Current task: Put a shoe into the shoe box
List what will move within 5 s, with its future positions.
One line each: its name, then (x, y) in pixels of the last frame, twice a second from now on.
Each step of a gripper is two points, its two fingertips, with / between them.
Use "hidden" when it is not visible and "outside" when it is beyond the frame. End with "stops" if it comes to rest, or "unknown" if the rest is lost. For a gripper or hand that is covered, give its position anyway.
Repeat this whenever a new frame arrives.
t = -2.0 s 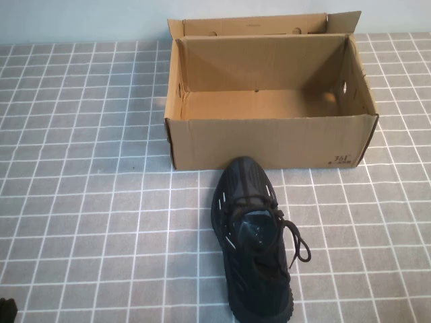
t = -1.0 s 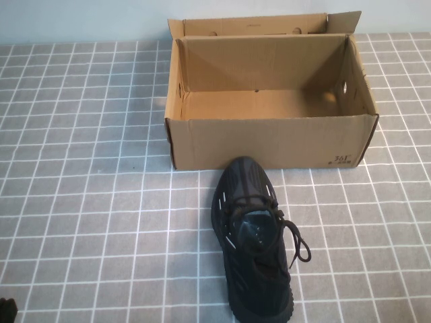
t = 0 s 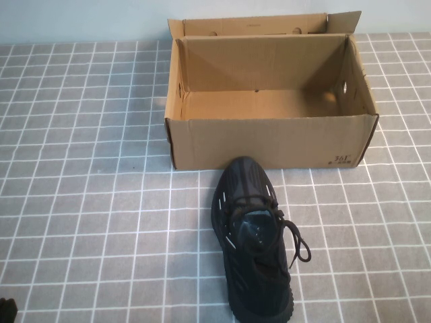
black sneaker: (253, 242) (253, 242) (253, 242) (253, 242) (253, 242) (253, 242) (255, 244) (283, 248) (317, 237) (289, 218) (255, 191)
robot's left gripper: (10, 307)/(10, 307) (10, 307)/(10, 307) (10, 307)/(10, 307) (10, 307)/(10, 307) (10, 307)/(10, 307) (10, 307)/(10, 307) (10, 307)/(10, 307) (10, 307)/(10, 307) (10, 307)/(10, 307) outside outside
robot's right gripper: outside outside (377, 206)/(377, 206) (260, 213)/(262, 208) (248, 218)/(245, 187) (255, 223)/(251, 198) (255, 216)/(255, 214) (281, 194)/(281, 193) (310, 167)/(310, 166) (289, 153)/(289, 152) (251, 109)/(252, 109)

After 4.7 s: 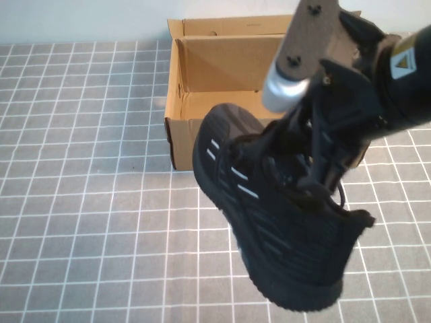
black sneaker: (277, 211) (240, 178) (218, 151) (219, 135) (221, 118) (230, 114) (232, 109) (224, 107) (221, 114) (223, 96) (220, 51)
robot's left gripper: outside outside (137, 154)/(137, 154) (227, 124)/(234, 132) (202, 79)/(251, 115) (211, 97)/(250, 124) (220, 105)/(239, 118) (210, 101)/(222, 109) (212, 111)/(223, 119) (222, 94)/(232, 103) (201, 18)/(209, 29)
robot's right gripper: (274, 143)/(274, 142) (236, 102)/(237, 102) (220, 79)/(220, 79) (239, 59)/(240, 59) (234, 62)/(235, 62) (234, 65)/(235, 65) (231, 66)/(232, 66) (229, 64)/(229, 64) (217, 66)/(230, 58) (252, 17)/(258, 13) (308, 5)/(308, 5)

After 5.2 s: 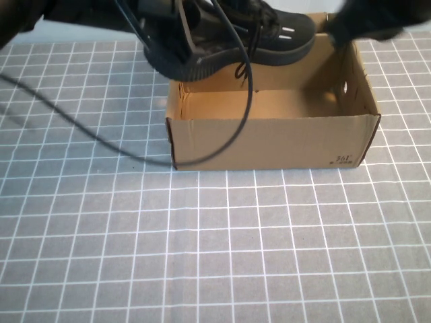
black sneaker: (226, 38) (249, 43) (262, 58) (263, 76) (262, 83) (261, 90) (260, 94) stops
robot's left gripper: (216, 10)/(222, 21) (227, 22)/(230, 31) (240, 43)/(242, 51) (245, 63)/(247, 70) (244, 61)/(246, 69) (236, 43)/(246, 61) (228, 26)/(234, 32) outside outside outside outside
robot's right gripper: (339, 33)/(339, 33) outside outside outside outside (429, 141)/(429, 141) (428, 142)/(428, 142) outside outside outside outside

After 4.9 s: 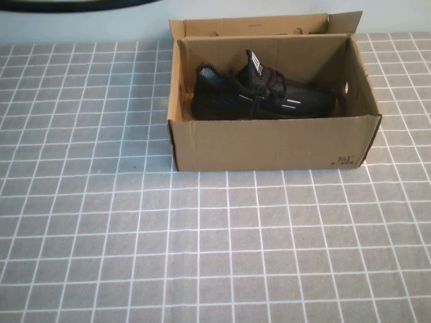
robot's left gripper: outside outside (10, 188)/(10, 189) (72, 287)/(72, 288) (83, 316)/(83, 316) (83, 318)/(83, 318) (83, 319)/(83, 319) (83, 319)/(83, 319) (83, 319)/(83, 319) (83, 319)/(83, 319) (42, 258)/(43, 259)

